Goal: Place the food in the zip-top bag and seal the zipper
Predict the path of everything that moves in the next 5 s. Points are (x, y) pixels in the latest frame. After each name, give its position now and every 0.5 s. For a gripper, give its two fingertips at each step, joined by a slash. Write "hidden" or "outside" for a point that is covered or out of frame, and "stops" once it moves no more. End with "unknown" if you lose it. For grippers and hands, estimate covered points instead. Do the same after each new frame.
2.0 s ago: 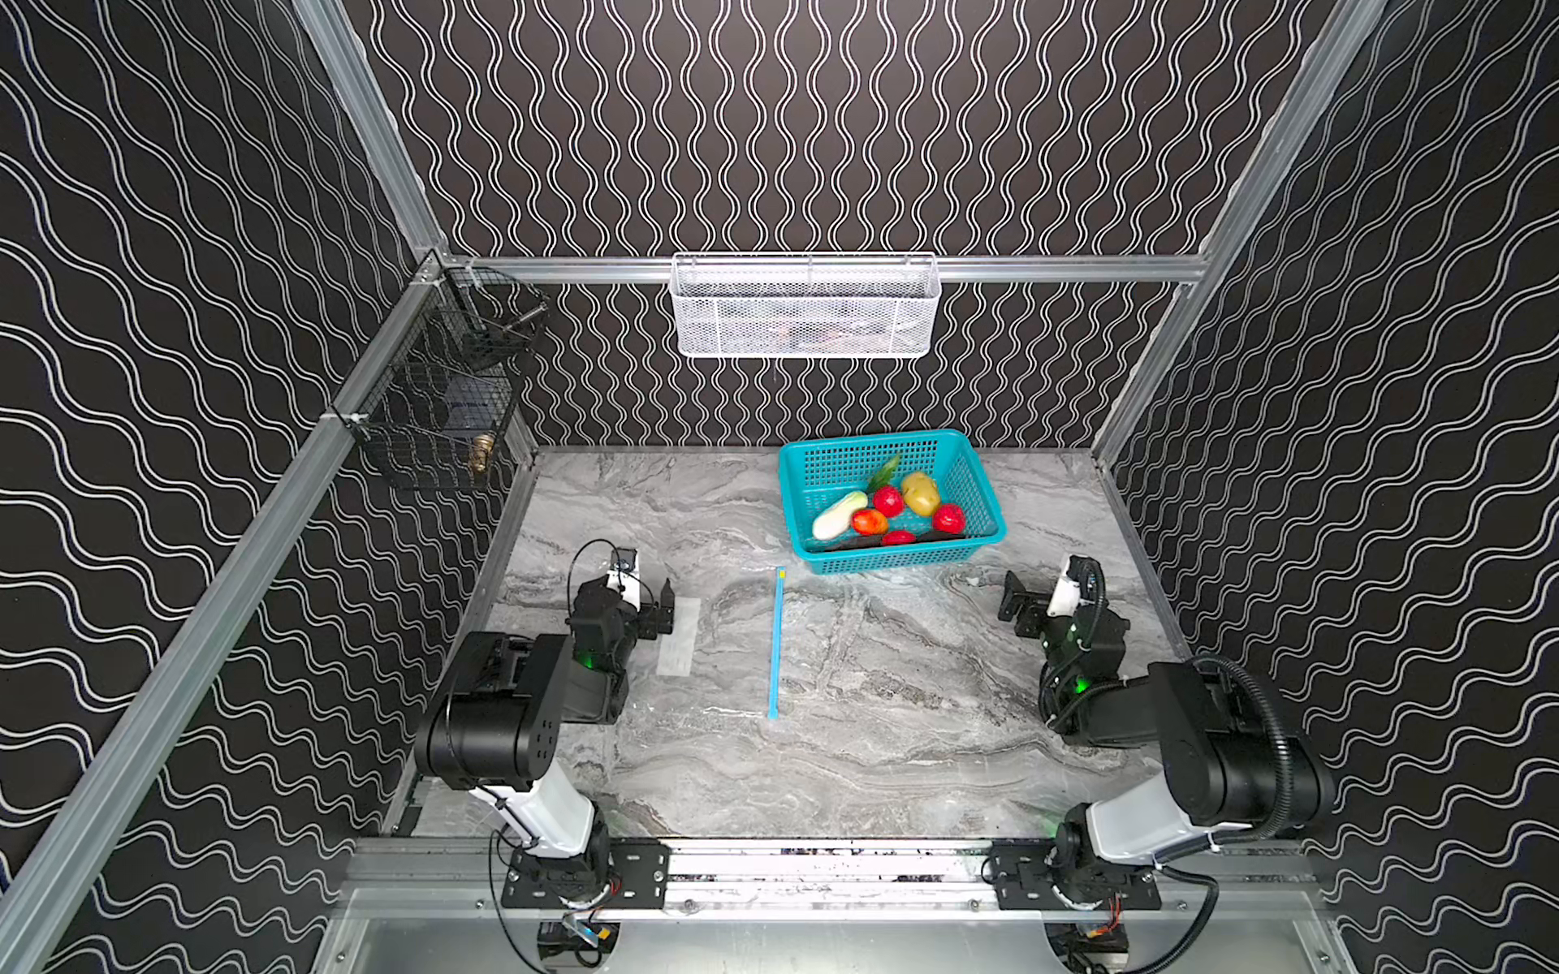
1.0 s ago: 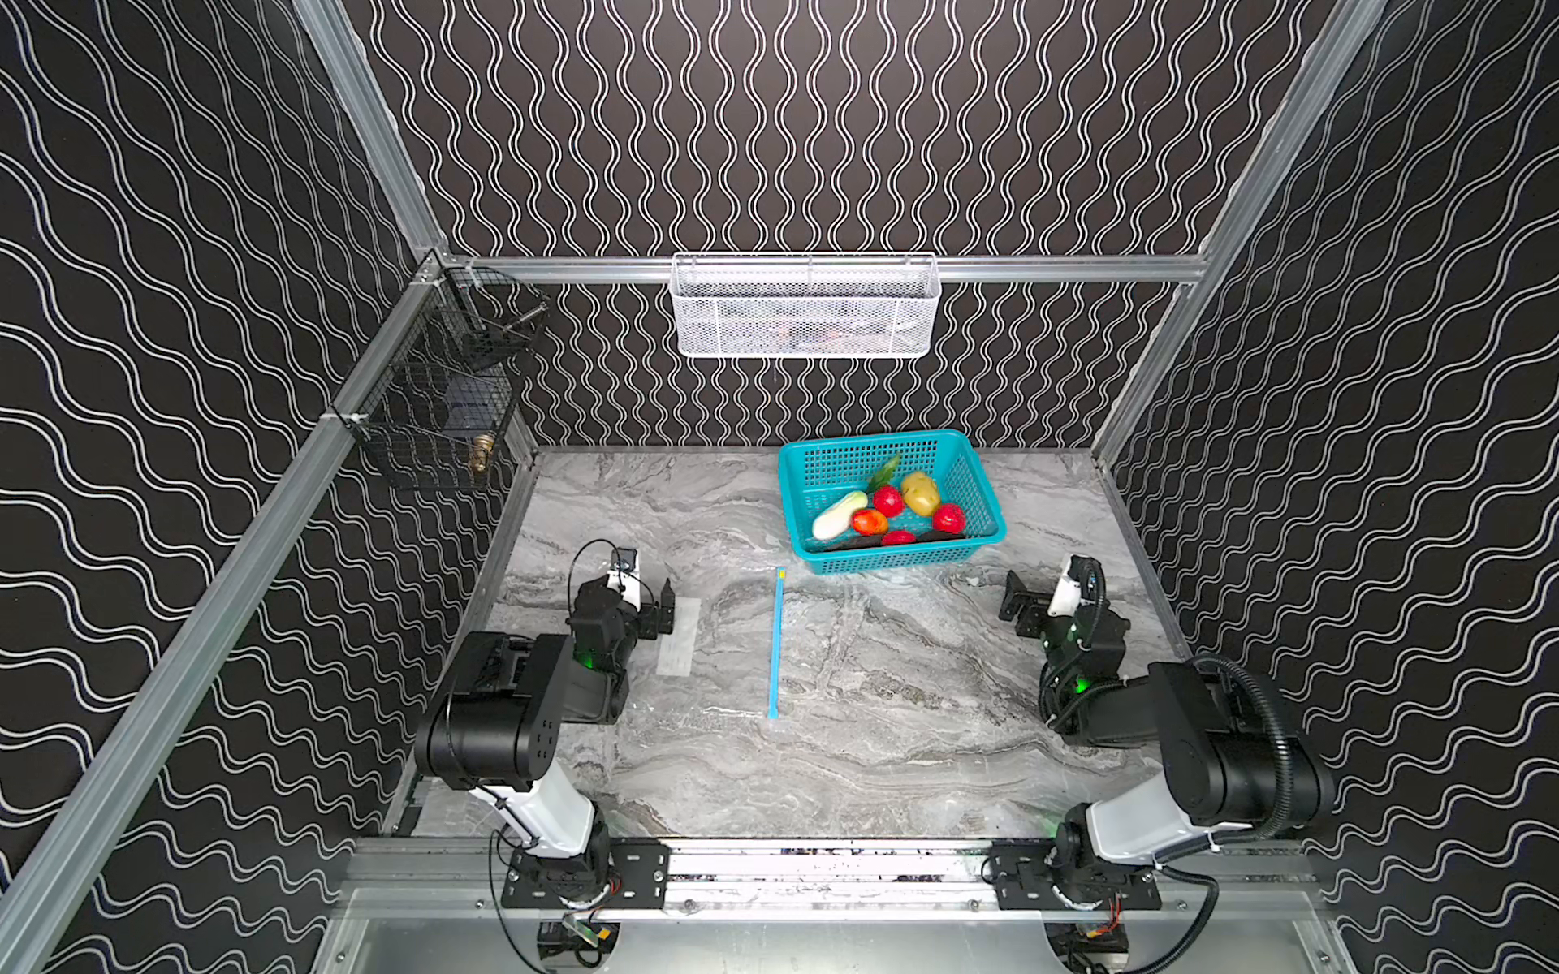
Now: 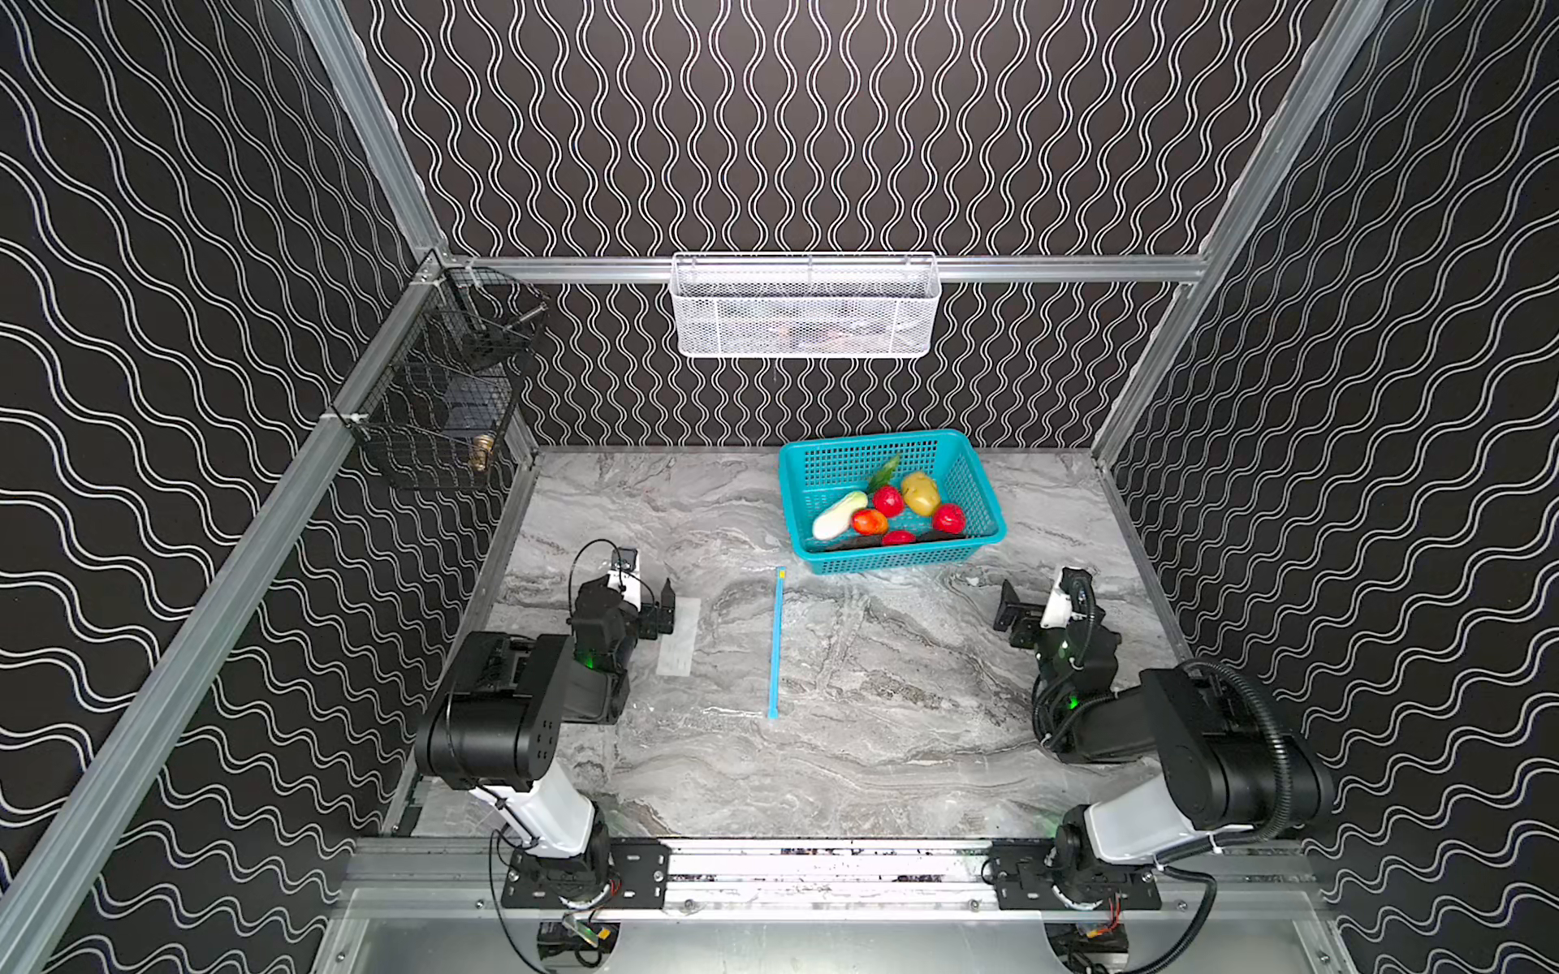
clear zip-top bag with blue zipper: (692, 640) (692, 640) (692, 640) (692, 640) (692, 640) (692, 640) (692, 640) (690, 640) (677, 638) (653, 623) (655, 623)
left gripper: (609, 580)/(670, 580) (604, 575)/(665, 575) (599, 567)/(660, 567) (619, 554)/(677, 555) (661, 559)/(713, 564) (720, 602)/(766, 609) (747, 609)/(791, 618) (759, 616)/(800, 625) (753, 613)/(790, 623) (743, 611)/(779, 621) (743, 606)/(775, 614)

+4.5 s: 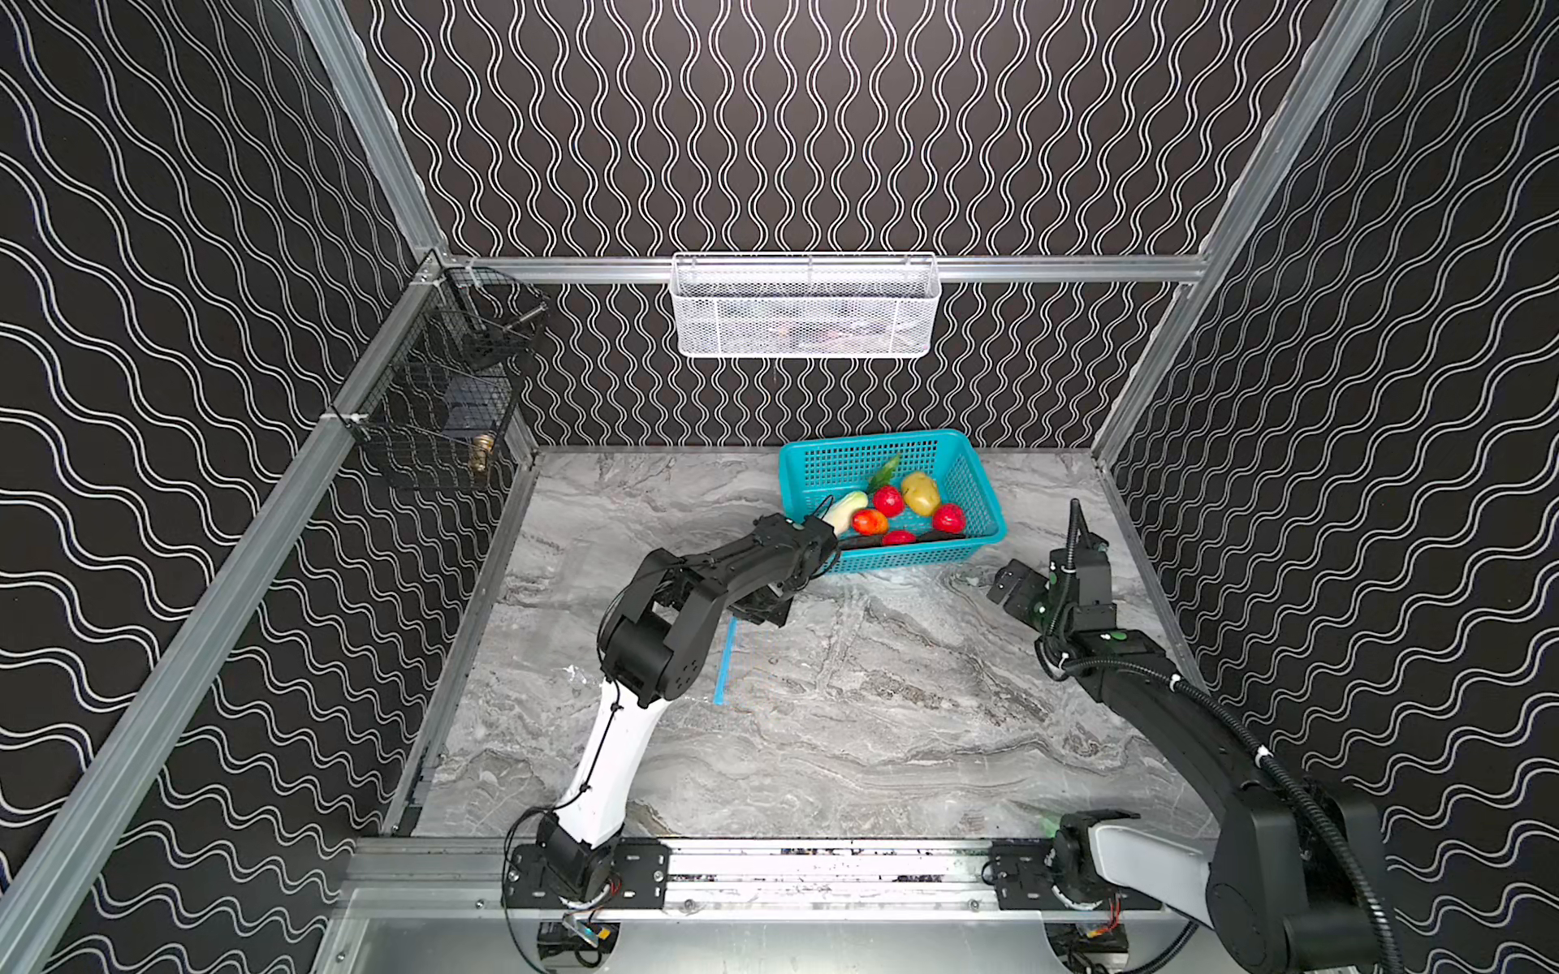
clear zip-top bag with blue zipper: (653, 623) (655, 623) (675, 621) (689, 616) (693, 623) stops
left gripper: (743, 611)/(779, 621) (743, 606)/(775, 614) (750, 597)/(772, 601) (755, 587)/(772, 592) (750, 587)/(775, 594) (747, 591)/(780, 602) (758, 614)/(794, 630) (774, 626)/(804, 643) (777, 636)/(802, 653) stops
right gripper: (991, 582)/(1040, 572) (991, 582)/(1038, 570) (948, 594)/(974, 567) (838, 606)/(857, 580) (804, 605)/(824, 578) (788, 609)/(807, 582) (846, 633)/(859, 606) (867, 644)/(879, 615) stops

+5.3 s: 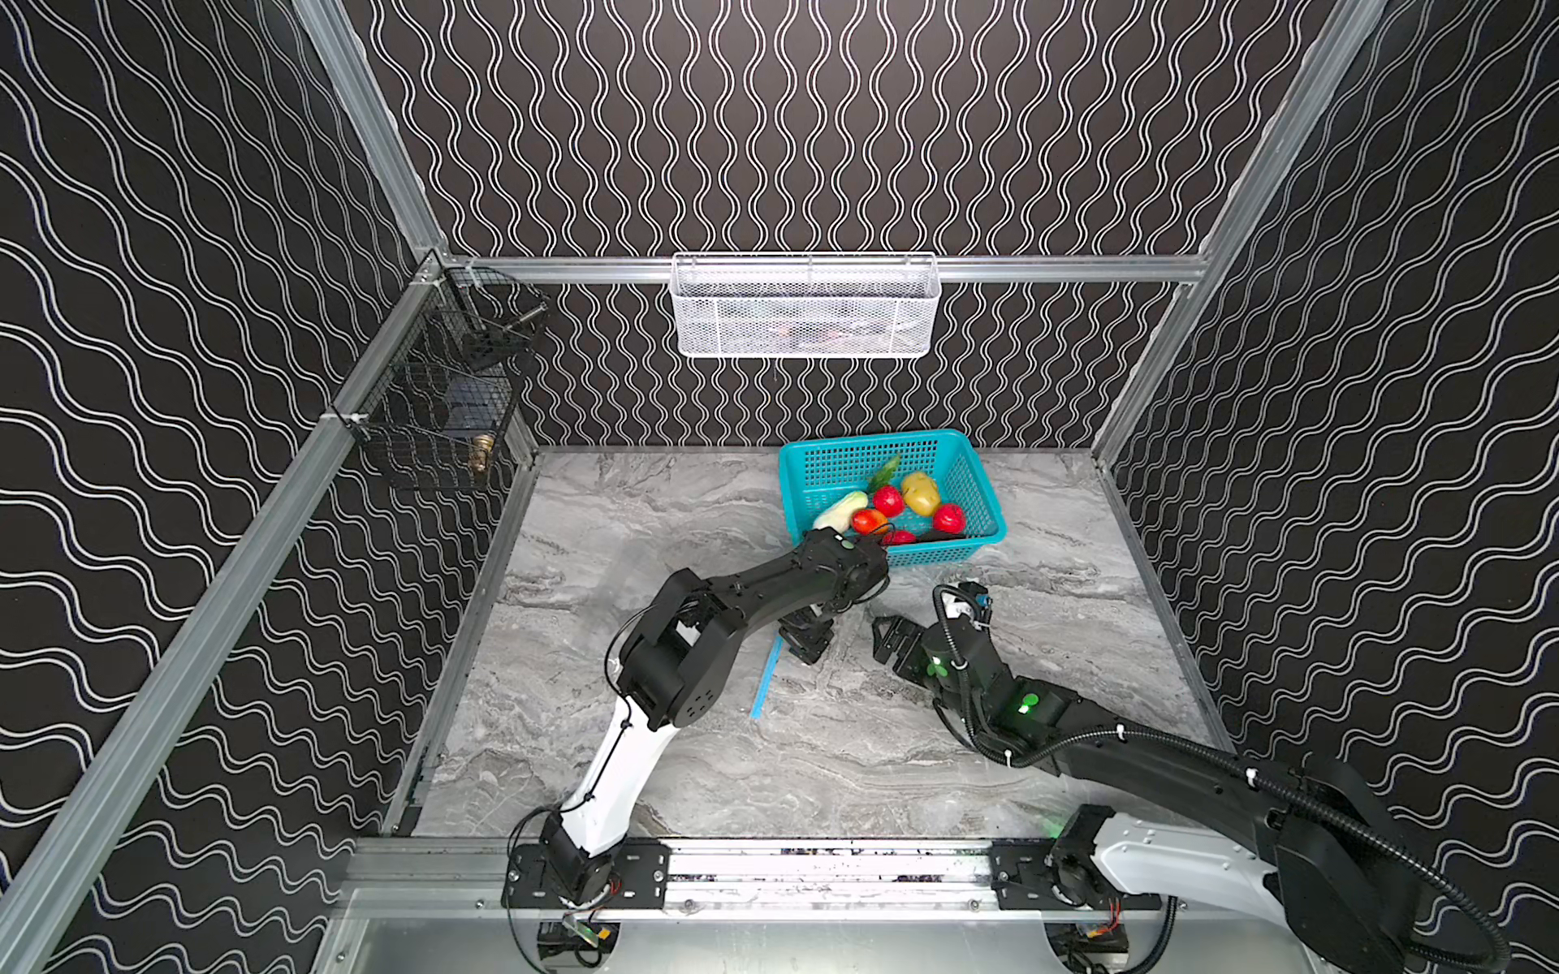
clear zip-top bag with blue zipper: (699, 631) (699, 631) (690, 629) (675, 621) (667, 608) (670, 596) (675, 596) (674, 601) (671, 607) stops
left gripper: (787, 645)/(811, 660) (782, 645)/(804, 657) (777, 642)/(796, 654) (770, 639)/(789, 651) (765, 625)/(781, 634) (754, 595)/(769, 602) (736, 579)/(751, 584) (725, 573)/(740, 578) (715, 570)/(730, 575) stops
right gripper: (874, 643)/(884, 616) (877, 650)/(889, 621) (879, 651)/(890, 622) (881, 652)/(890, 622) (864, 651)/(870, 621) (818, 644)/(823, 613) (765, 614)/(772, 586) (735, 594)/(747, 571) (724, 585)/(736, 567) stops

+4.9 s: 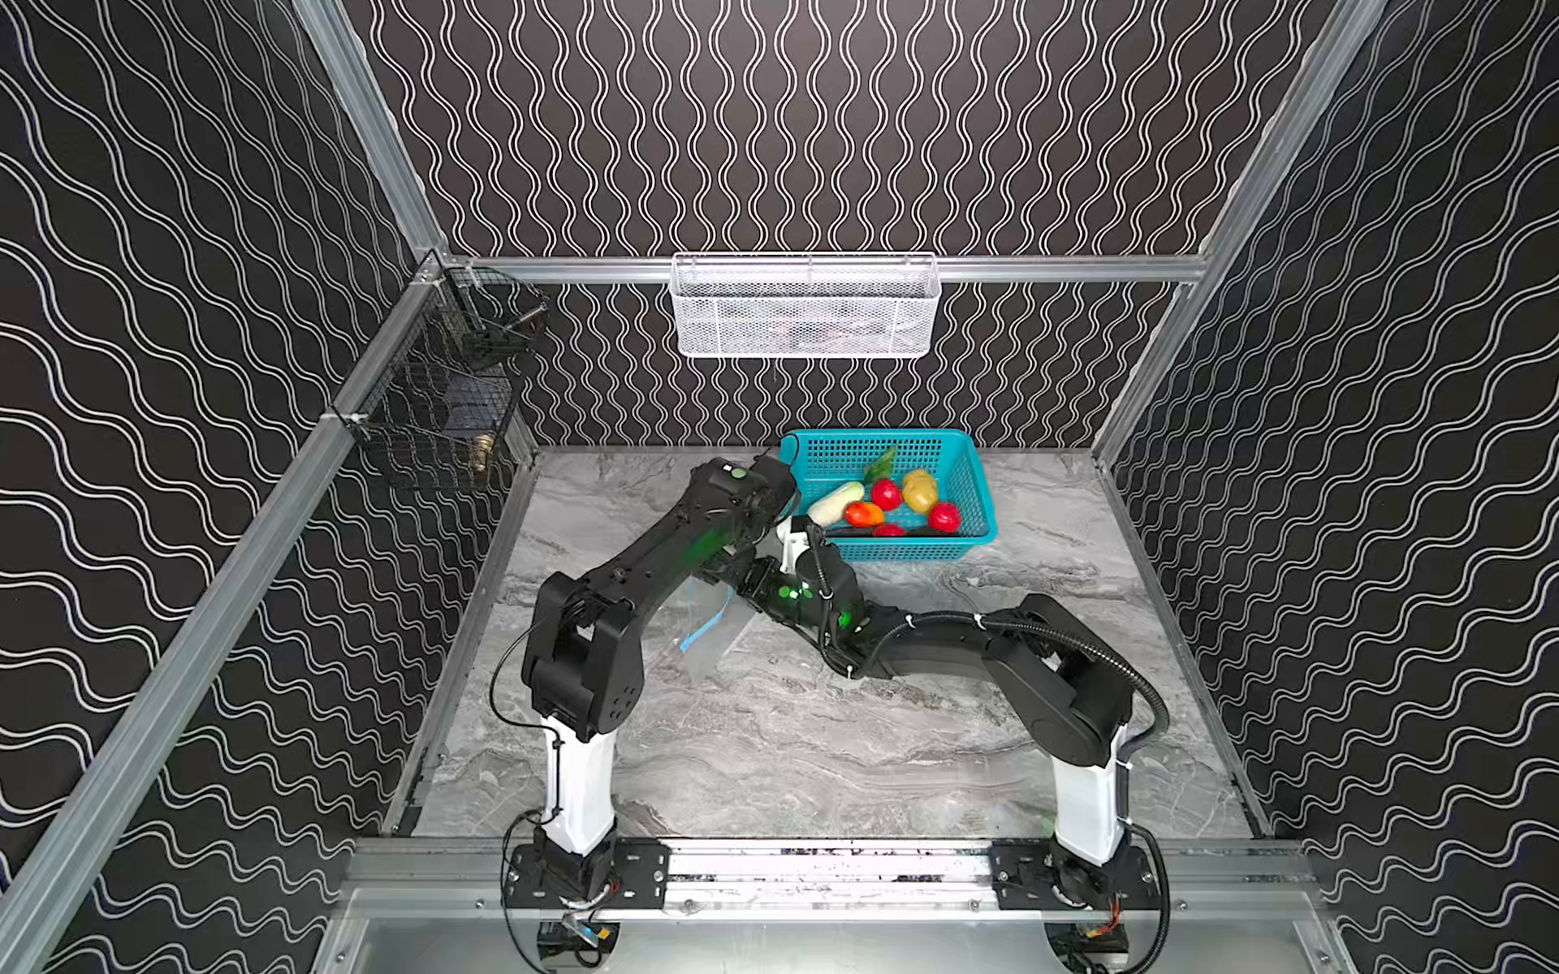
clear zip-top bag with blue zipper: (682, 611) (682, 611) (679, 610) (675, 611) (675, 610) (675, 602) (675, 580) (669, 562) (668, 554) stops
left gripper: (706, 577)/(721, 582) (699, 570)/(728, 577) (694, 564)/(730, 576) (697, 572)/(729, 583) (699, 576)/(722, 584) (700, 573)/(714, 578) (680, 541)/(689, 543) (674, 529)/(684, 531) (678, 530)/(688, 533) (685, 527)/(695, 530) (693, 525)/(703, 527)
right gripper: (726, 577)/(733, 567) (728, 577)/(733, 570) (726, 578)/(731, 572) (730, 579)/(735, 572) (730, 577)/(735, 571) (734, 578)/(739, 571) (741, 582)/(745, 577) (739, 556)/(745, 548) (737, 547)/(744, 536) (731, 537)/(744, 521) (750, 520)/(770, 498)

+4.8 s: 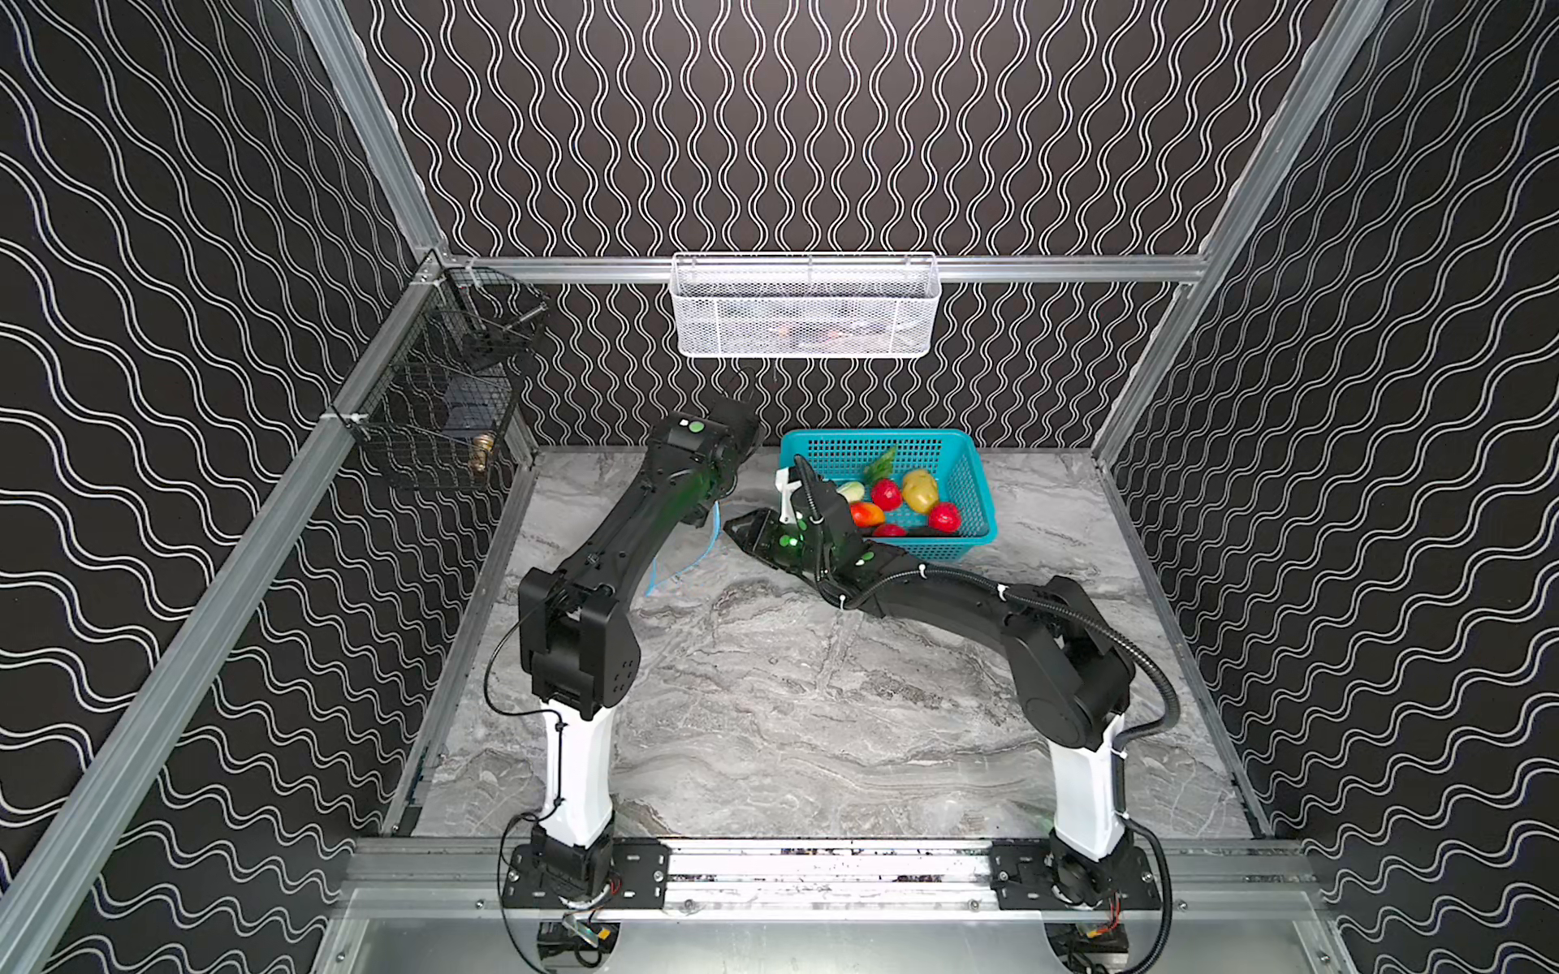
left gripper: (692, 524)/(702, 526) (695, 527)/(705, 529) (703, 533)/(712, 535) (711, 537)/(721, 540) (715, 540)/(725, 542) (722, 543)/(732, 546) stops
right gripper: (726, 531)/(745, 509) (787, 505)/(806, 481) (830, 491)/(851, 468) (853, 492)/(882, 476) (864, 496)/(901, 488) (866, 497)/(905, 495) (865, 494)/(906, 497) (870, 494)/(906, 499) (877, 492)/(909, 499) (881, 482)/(907, 497) (882, 478)/(904, 495)

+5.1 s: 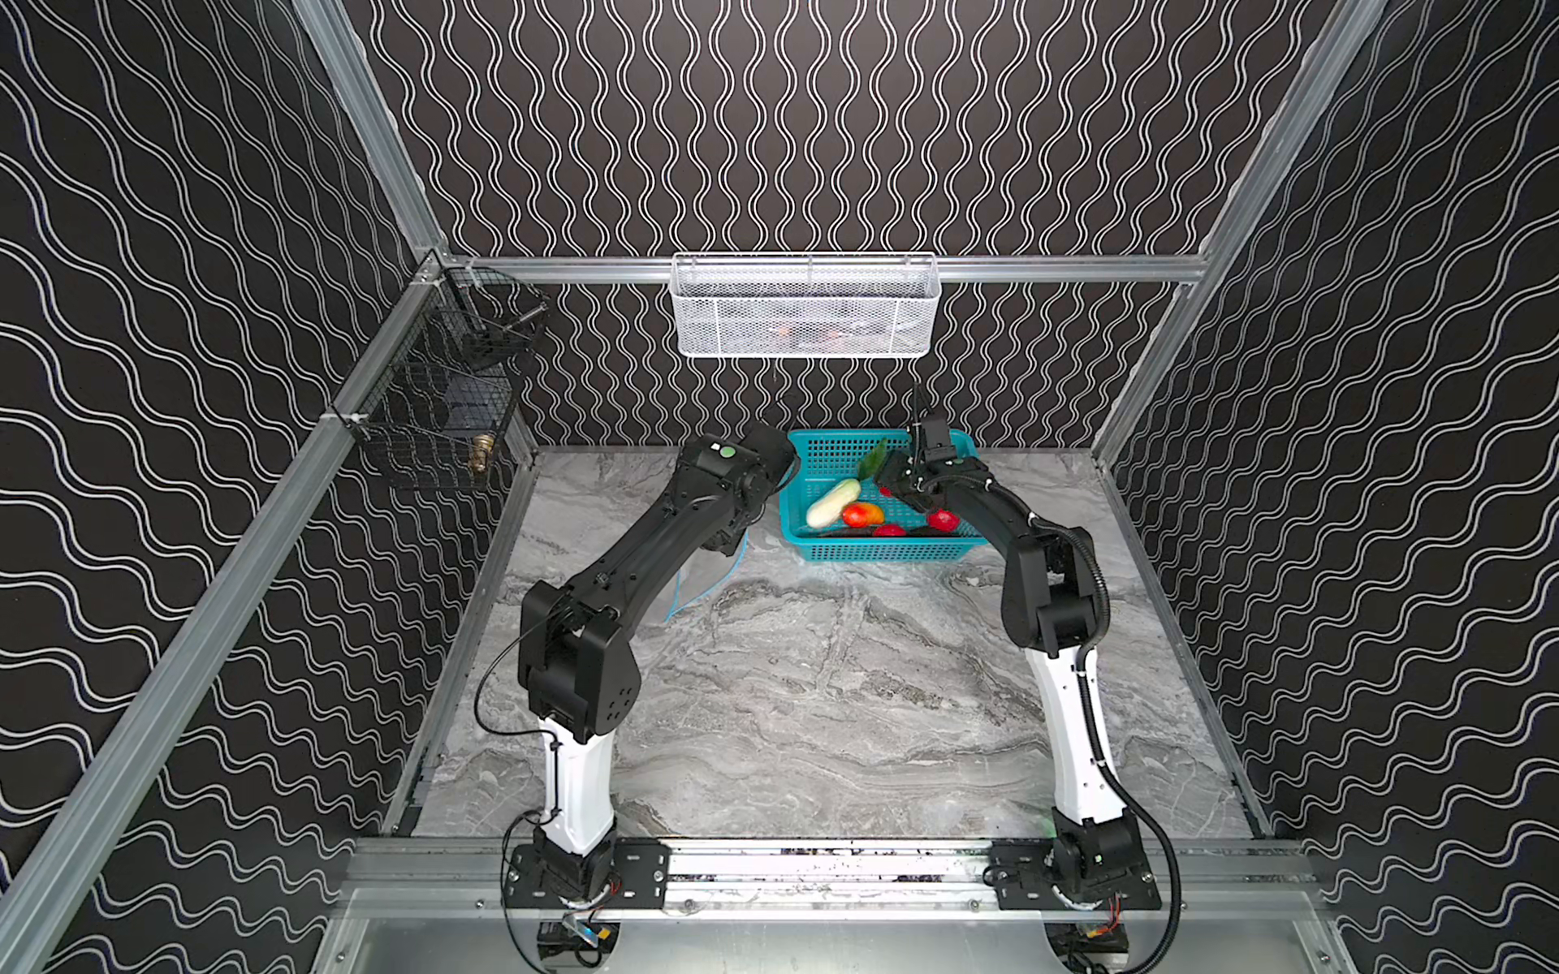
round red fruit: (892, 485) (889, 482) (891, 480) (894, 492) (899, 506) (906, 524) (896, 514) (856, 517) (811, 521) (777, 526) (767, 528)
round red fruit: (943, 519) (940, 516) (940, 516) hidden hidden hidden hidden hidden hidden (955, 548) (955, 548)
right gripper: (882, 477)/(904, 494) (882, 472)/(901, 492) (886, 468)/(903, 492) (887, 480)/(906, 504) (894, 494)/(911, 519) (901, 511)/(916, 536) (896, 504)/(906, 528) (857, 507)/(866, 530) (813, 511)/(821, 532) (779, 516)/(787, 536) (770, 519)/(777, 538)

